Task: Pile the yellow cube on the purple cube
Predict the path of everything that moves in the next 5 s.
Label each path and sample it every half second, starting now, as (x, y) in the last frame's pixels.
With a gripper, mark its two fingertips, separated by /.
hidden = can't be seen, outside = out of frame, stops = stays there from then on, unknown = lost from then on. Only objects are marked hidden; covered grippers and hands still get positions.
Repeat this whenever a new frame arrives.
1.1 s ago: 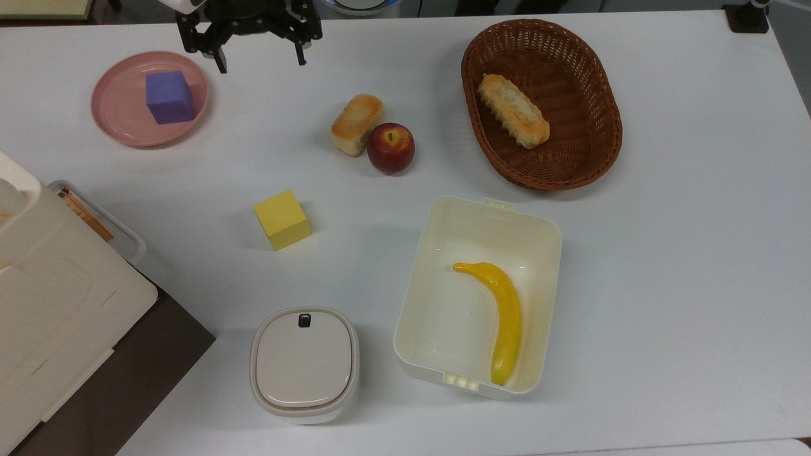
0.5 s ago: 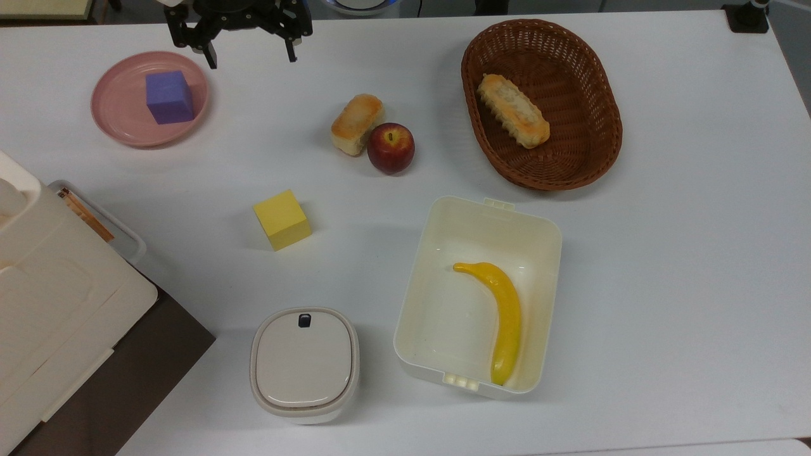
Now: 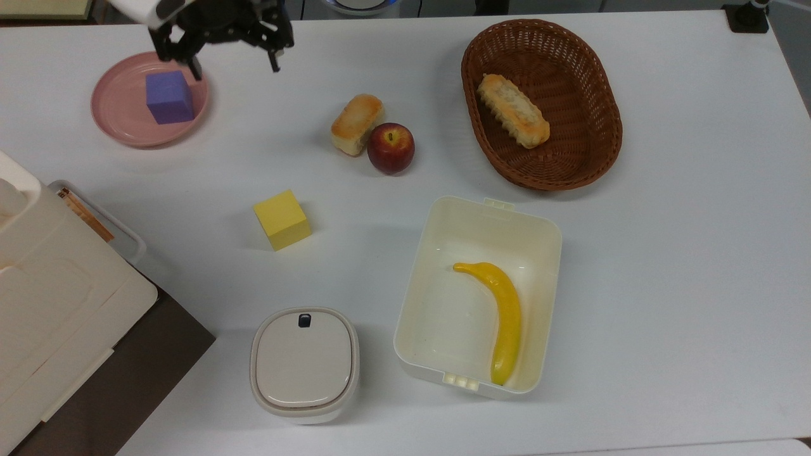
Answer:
yellow cube: (283, 219) (283, 219) (283, 219) (283, 219) (283, 219) (278, 209) (230, 149) (172, 77) (156, 44) (163, 47) (152, 61)
gripper: (202, 75)/(271, 68) (206, 134)/(269, 122) (218, 181)/(277, 168) (251, 212)/(305, 194) (254, 224)/(304, 208) (263, 220)/(294, 211) (206, 144)/(241, 139) (148, 76)/(186, 73) (130, 26)/(166, 21) (147, 47)/(178, 40) (133, 65)/(163, 57)

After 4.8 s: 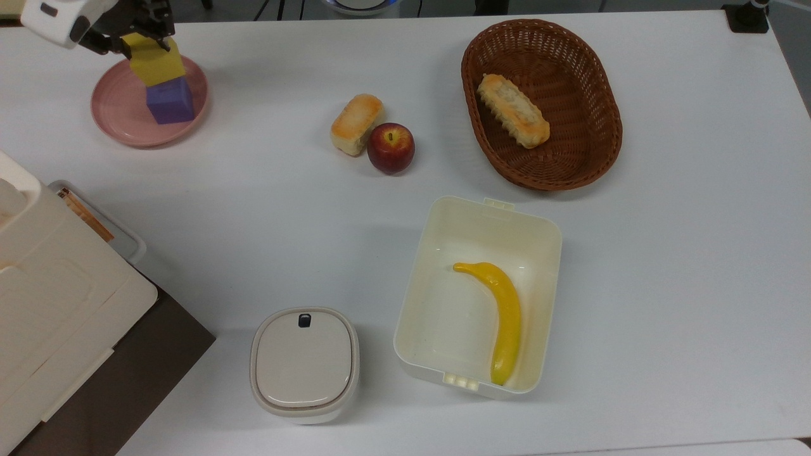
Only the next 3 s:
yellow cube: (153, 57) (151, 68) (151, 71) (155, 75) stops
gripper: (136, 57)/(166, 50) (133, 68)/(162, 60) (129, 71)/(166, 60) (119, 72)/(173, 57) (107, 63)/(167, 47) (164, 79)/(231, 71) (242, 87)/(310, 88)

